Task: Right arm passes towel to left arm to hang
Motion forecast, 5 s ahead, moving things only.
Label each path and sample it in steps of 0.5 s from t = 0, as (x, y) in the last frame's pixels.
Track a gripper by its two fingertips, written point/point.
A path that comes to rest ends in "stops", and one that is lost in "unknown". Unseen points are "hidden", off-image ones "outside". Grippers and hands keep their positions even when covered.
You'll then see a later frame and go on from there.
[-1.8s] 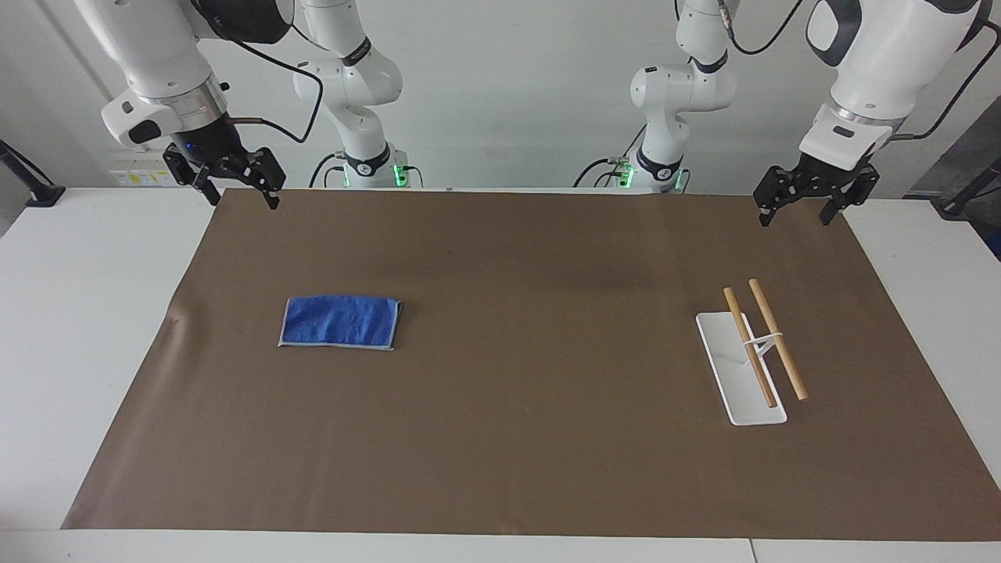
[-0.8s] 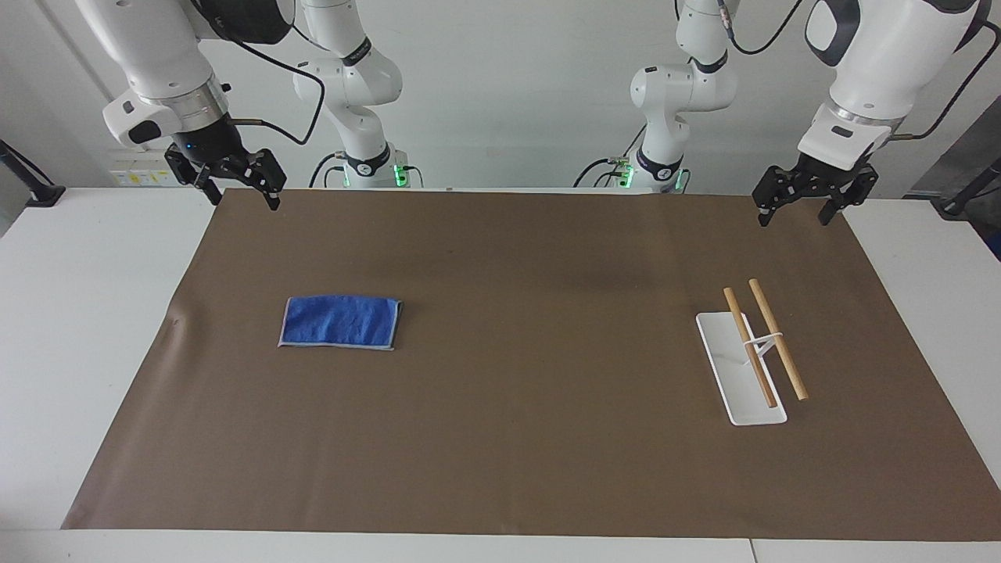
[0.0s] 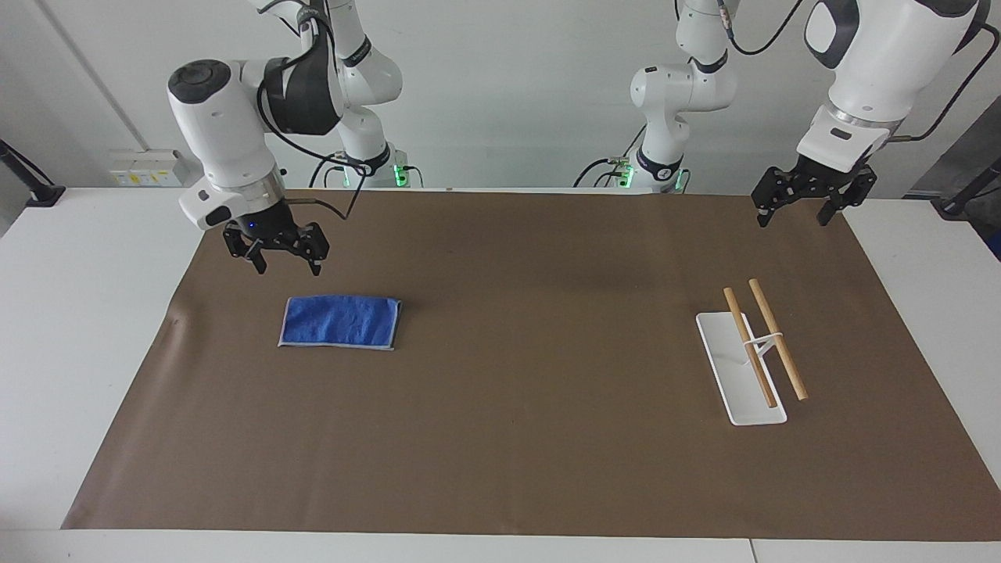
blue towel: (339, 322) (339, 322) (339, 322) (339, 322) (341, 324) (348, 331) (377, 332) (432, 329) (513, 324) (578, 311) (598, 299)
robot's left gripper: (765, 223)/(821, 221) (765, 223)/(819, 219) (765, 222)/(819, 218) (770, 228)/(815, 213) (774, 231)/(812, 210) (777, 233)/(810, 209) (768, 235)/(800, 212) (758, 252)/(769, 223) (747, 270)/(734, 242) (700, 284)/(678, 259) (674, 302)/(652, 277)
robot's right gripper: (264, 270)/(315, 271) (295, 309)/(339, 310) (312, 321)/(355, 320) (319, 328)/(361, 325) (325, 330)/(358, 328) (345, 331)/(348, 331) (361, 329)/(364, 329) (409, 329)/(411, 329) (496, 320)/(498, 320) (561, 306)/(563, 306) (578, 296)/(580, 296)

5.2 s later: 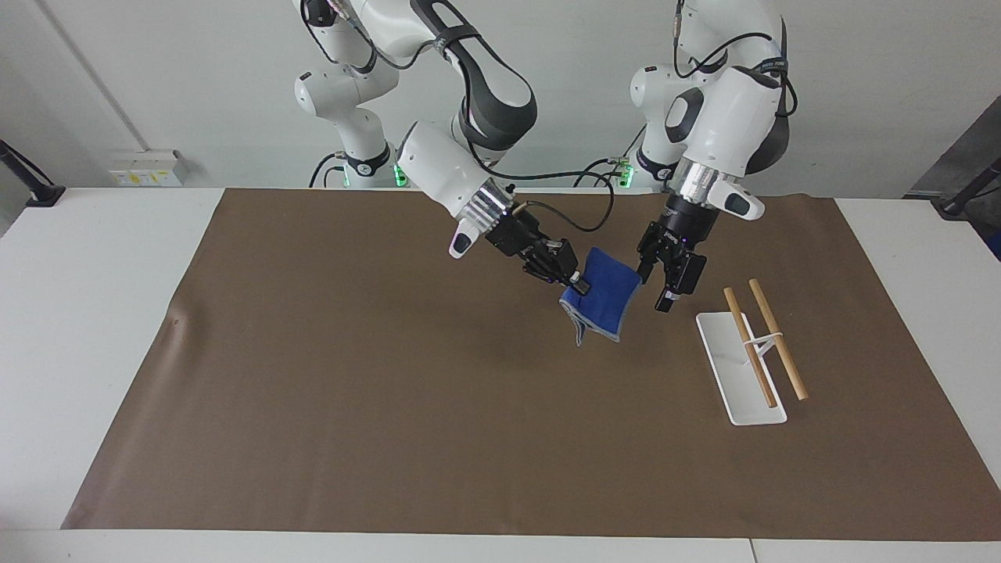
blue towel: (602, 296) (605, 292) (605, 294) (605, 293) (605, 292) (601, 298) (646, 311) (699, 333) (732, 341) (755, 342) (769, 342)
robot's left gripper: (662, 309)/(640, 284) (656, 312)/(633, 287) (651, 312)/(633, 290) (640, 309)/(635, 302) (637, 306)/(637, 305) (639, 307)/(639, 306) (652, 311)/(651, 310) (733, 329)/(733, 328) (770, 337)/(769, 336) (816, 335)/(815, 335) (836, 335)/(836, 334)
robot's right gripper: (585, 292)/(586, 292) (588, 290)/(590, 290) (588, 292)/(589, 291) (591, 290)/(593, 289) (591, 290)/(593, 290) (583, 296)/(591, 293) (504, 336)/(539, 318) (390, 374)/(437, 359) (310, 377)/(362, 364) (258, 324)/(313, 324) (231, 248)/(283, 254)

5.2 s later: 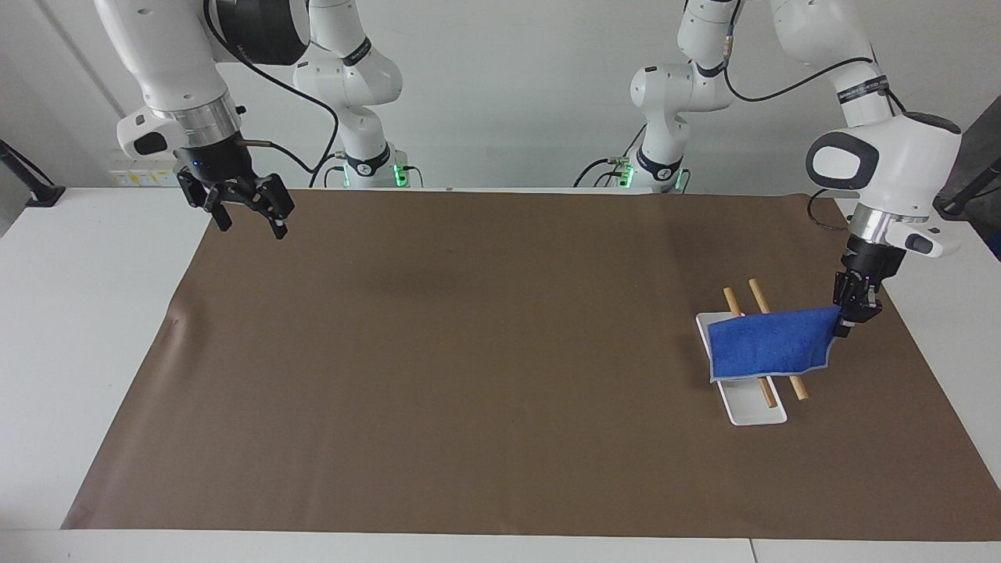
blue towel: (771, 342) (765, 346) (752, 352) stops
robot's left gripper: (842, 335)/(841, 335) (835, 338)/(831, 332) (841, 342)/(831, 318) (819, 323)/(833, 302) (814, 297)/(839, 279) (786, 264)/(819, 252) (779, 233)/(817, 223) (782, 232)/(830, 222) (784, 236)/(832, 225) (786, 233)/(838, 225) (787, 232)/(841, 225)
robot's right gripper: (228, 227)/(280, 234) (201, 193)/(254, 202) (207, 199)/(262, 204) (212, 200)/(267, 205) (212, 200)/(267, 205) (211, 199)/(265, 204) (212, 199)/(266, 204) (214, 199)/(270, 204) stops

